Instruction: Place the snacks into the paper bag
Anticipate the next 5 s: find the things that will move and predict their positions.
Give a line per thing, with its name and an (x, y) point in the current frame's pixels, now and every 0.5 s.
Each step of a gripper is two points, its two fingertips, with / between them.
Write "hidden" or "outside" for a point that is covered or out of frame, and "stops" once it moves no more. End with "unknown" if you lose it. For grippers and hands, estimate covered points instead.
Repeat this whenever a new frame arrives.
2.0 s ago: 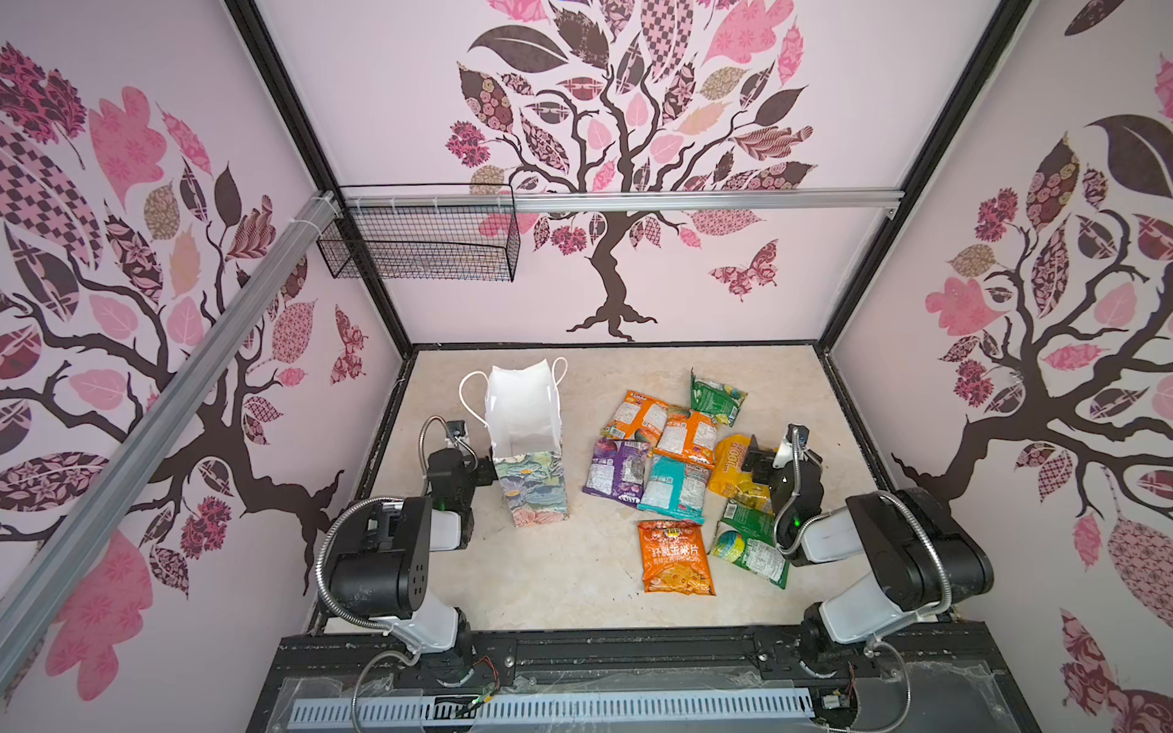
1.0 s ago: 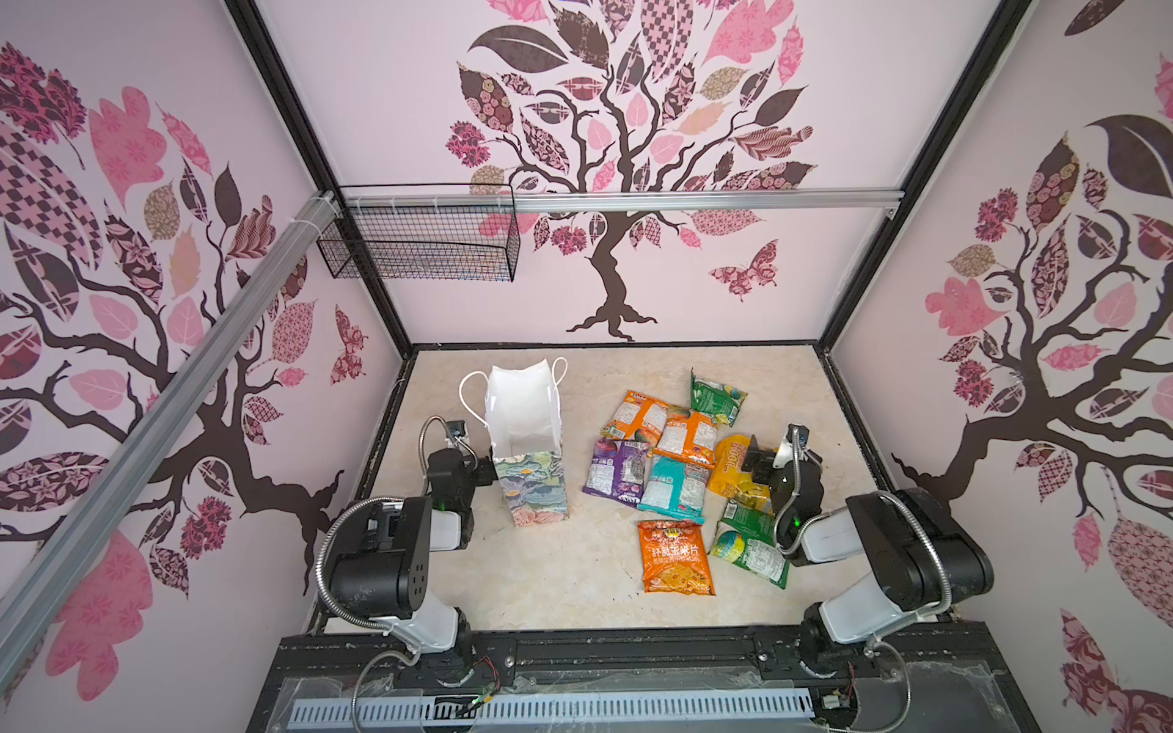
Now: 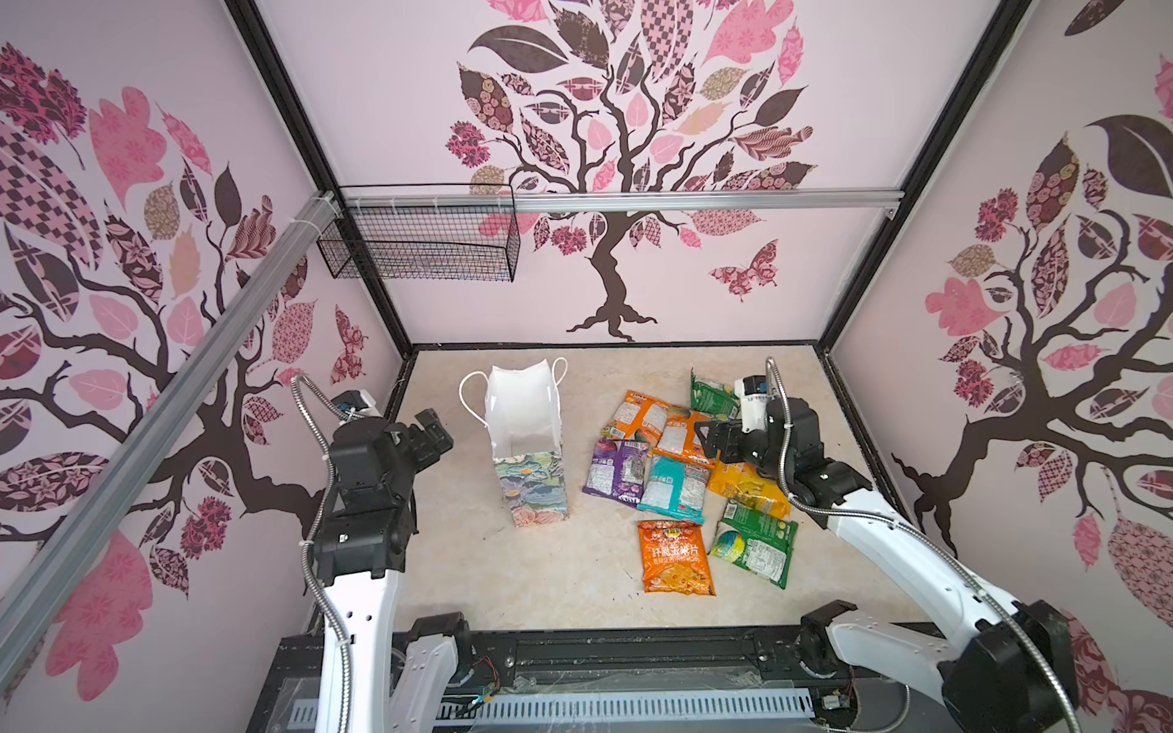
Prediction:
orange snack packet: (674, 557) (674, 557) (674, 557) (674, 557) (674, 557) (673, 557) (670, 557) (667, 558) (657, 553) (644, 544) (629, 502)
left gripper: (433, 410)/(451, 442) (464, 400)/(470, 431) (489, 394)/(486, 425) (489, 400)/(485, 431) (487, 401)/(482, 431) (489, 404)/(482, 433) stops
right gripper: (698, 427)/(706, 454) (695, 482)/(702, 507) (685, 534)/(692, 559) (651, 563)/(666, 594) (643, 559)/(659, 594) (640, 555)/(655, 589) (639, 555)/(652, 584) (639, 557)/(648, 579) (638, 550)/(645, 566) (635, 536)/(642, 548) (624, 497)/(630, 508)

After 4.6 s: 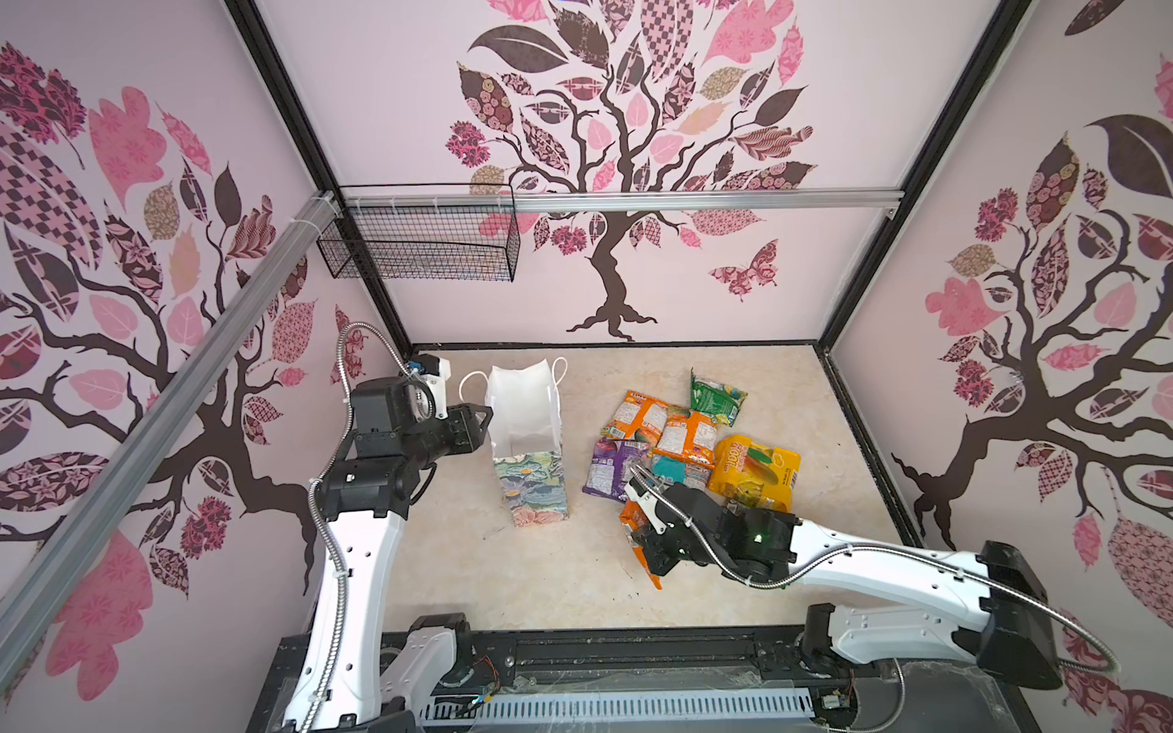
orange snack packet: (642, 542) (625, 492) (609, 442) (592, 390) (548, 377) (510, 385) (516, 389) (522, 394) (525, 395) (530, 394) (537, 399)
right gripper: (634, 533)/(642, 544) (621, 488)/(627, 498) (609, 443)/(613, 453) (596, 394)/(599, 403) (552, 379)/(555, 387) (511, 383)/(515, 390) (515, 386)/(519, 393) (519, 389)/(523, 396) (522, 388)/(525, 395) (527, 386)/(530, 393) (532, 390)/(536, 398)

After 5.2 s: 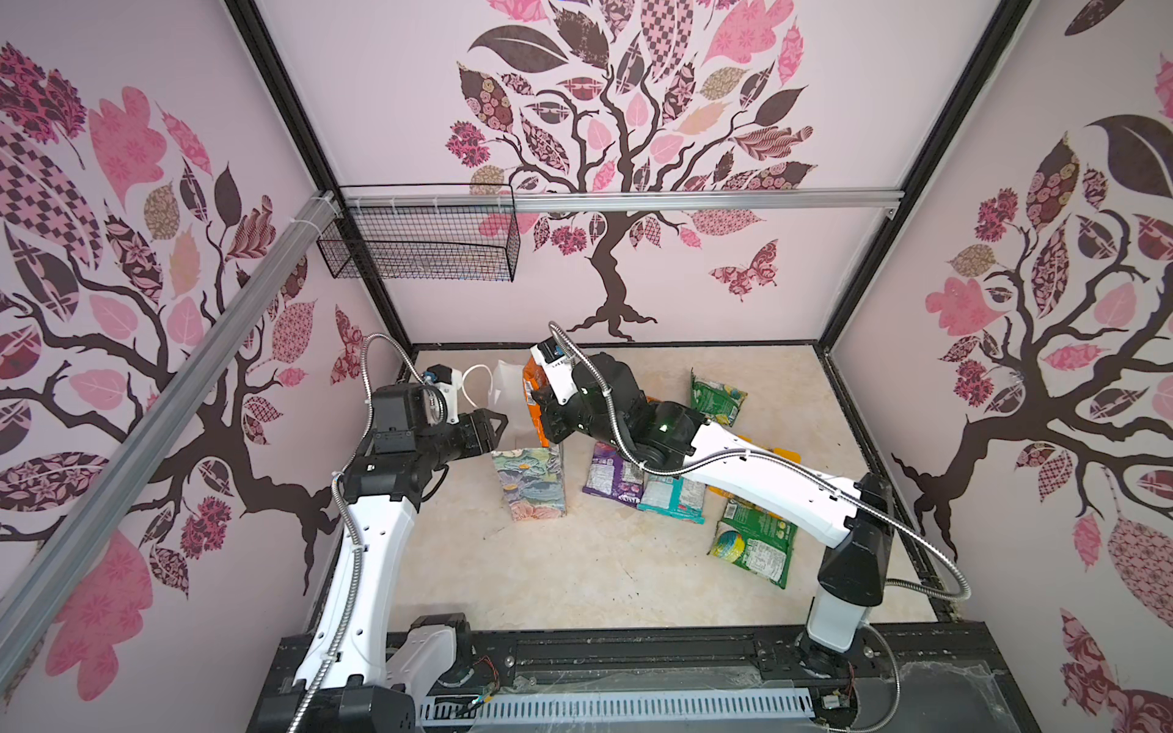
orange snack packet: (539, 403) (541, 410) (536, 428) (529, 456) stops
right gripper: (533, 394)/(537, 401) (535, 400)/(540, 410) (535, 399)/(545, 417) (557, 398)/(574, 427) (608, 419)/(623, 448) (653, 458)/(663, 482) (668, 487)/(677, 512) (688, 509)/(695, 536) (711, 516)/(715, 542) (728, 512)/(729, 536) (723, 515)/(726, 538)

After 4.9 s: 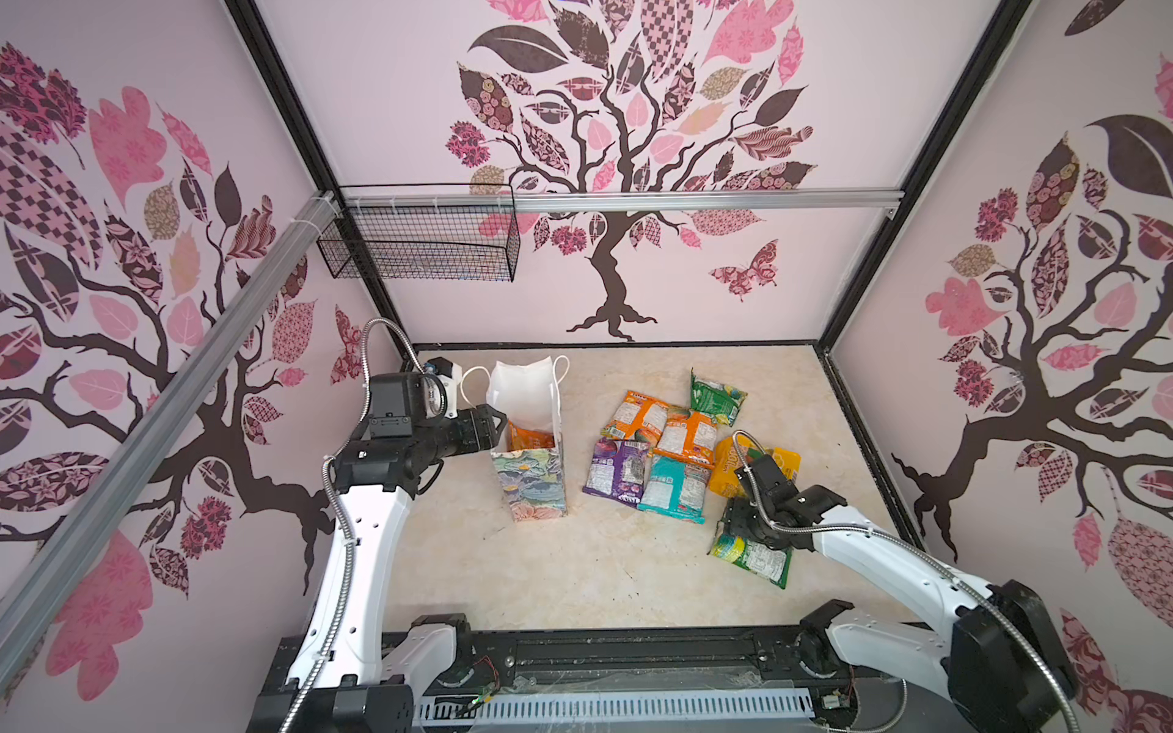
green and yellow snack packet: (753, 542) (750, 544) (695, 557) (659, 558) (645, 559) (644, 559) (643, 559) (642, 559) (639, 557) (635, 546) (621, 534)
right gripper: (728, 513)/(729, 537) (706, 524)/(711, 541) (654, 530)/(663, 544) (625, 527)/(637, 543) (611, 535)/(625, 555) (605, 550)/(621, 576) (605, 555)/(619, 585) (605, 558)/(617, 582) (604, 554)/(612, 570) (601, 529)/(610, 542) (594, 509)/(603, 520)

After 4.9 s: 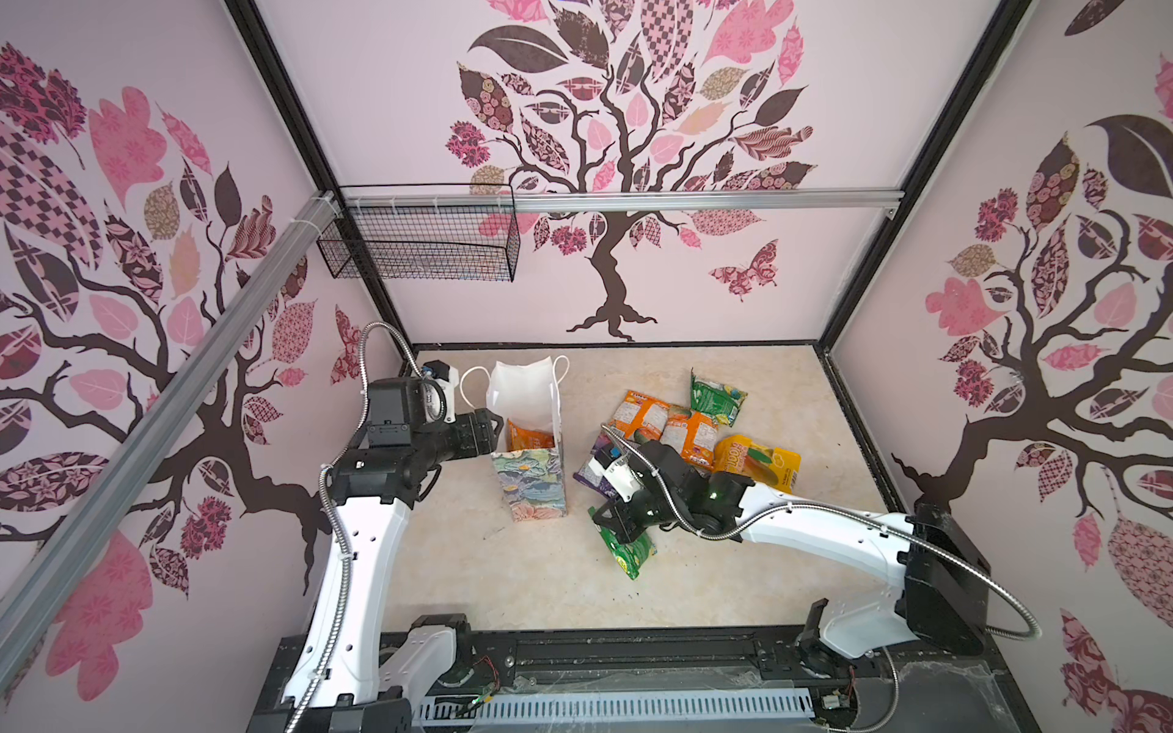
green and yellow snack packet: (625, 537) (607, 520) (596, 498) (587, 461) (583, 430) (560, 400) (532, 392) (523, 398) (524, 404) (525, 410) (535, 425)
right gripper: (594, 513)/(603, 524) (594, 493)/(600, 502) (591, 469)/(595, 476) (582, 430)/(586, 438) (579, 393)/(582, 400) (556, 358)/(560, 365) (525, 348)/(529, 355) (514, 355)/(518, 362) (515, 363)/(519, 370) (516, 371)/(520, 378) (526, 383)/(530, 390)

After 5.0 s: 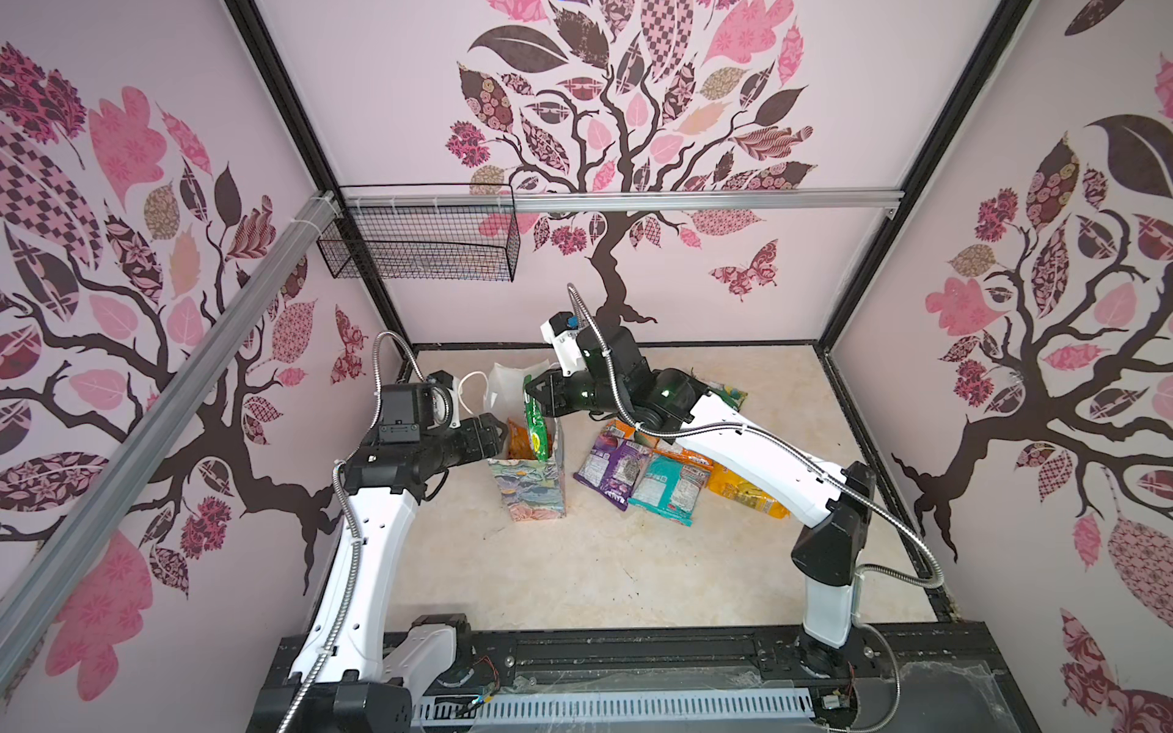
green and yellow snack packet: (535, 425) (534, 433) (532, 441) (529, 450) (527, 458) stops
left gripper: (508, 425)/(502, 445) (510, 424)/(505, 445) (509, 422)/(504, 445) (503, 420)/(498, 443) (498, 418)/(492, 442) (483, 408)/(480, 434) (470, 398)/(470, 427) (476, 399)/(473, 430) stops
right gripper: (526, 383)/(530, 390) (526, 381)/(535, 397) (543, 386)/(556, 409) (585, 403)/(599, 429) (628, 420)/(642, 449) (635, 456)/(652, 486) (633, 489)/(652, 519) (628, 490)/(647, 521) stops

